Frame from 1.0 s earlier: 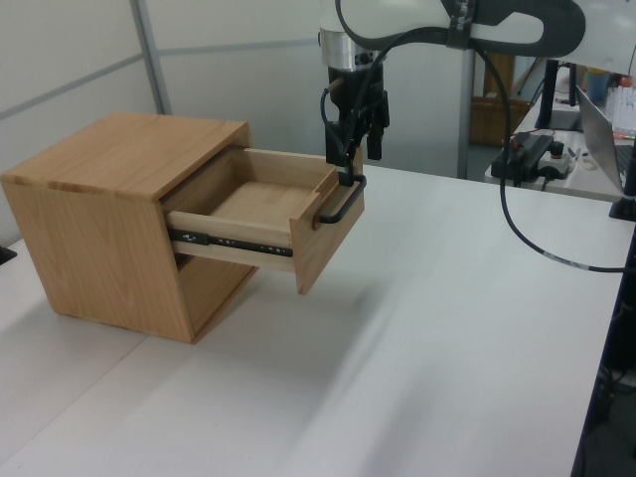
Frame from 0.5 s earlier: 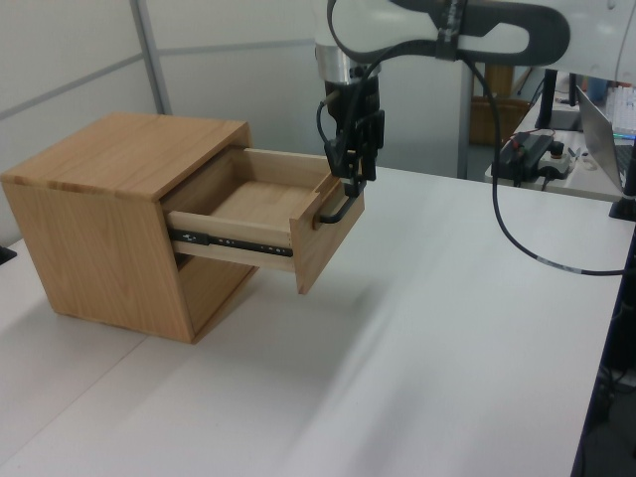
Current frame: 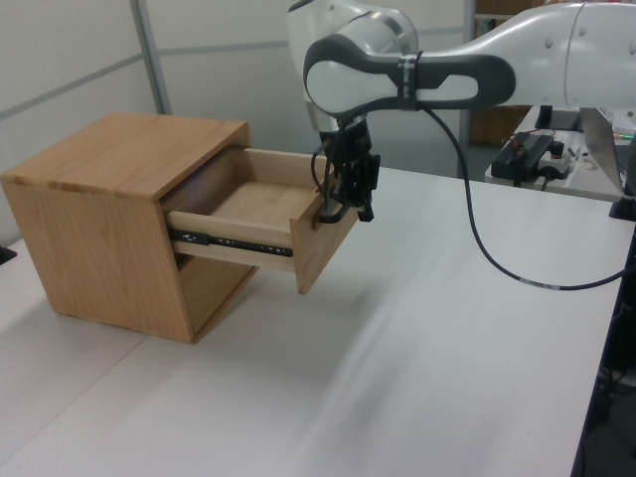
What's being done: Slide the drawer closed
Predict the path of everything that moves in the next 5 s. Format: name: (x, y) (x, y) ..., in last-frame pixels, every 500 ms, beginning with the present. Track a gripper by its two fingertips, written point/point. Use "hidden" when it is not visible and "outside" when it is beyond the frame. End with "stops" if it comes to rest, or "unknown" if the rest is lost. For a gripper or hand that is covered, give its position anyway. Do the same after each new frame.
wooden drawer with black handle: (266, 212) (253, 210) (215, 203) (178, 196) (159, 193) stops
gripper: (369, 218)/(367, 221) (342, 216)/(342, 216) (294, 221)/(293, 222) (227, 213)/(227, 213) (210, 208)/(210, 208) (256, 196)/(256, 196) (314, 199)/(314, 199) (329, 189)/(316, 198) (341, 172)/(312, 193) (345, 167)/(313, 189) (345, 165)/(313, 187)

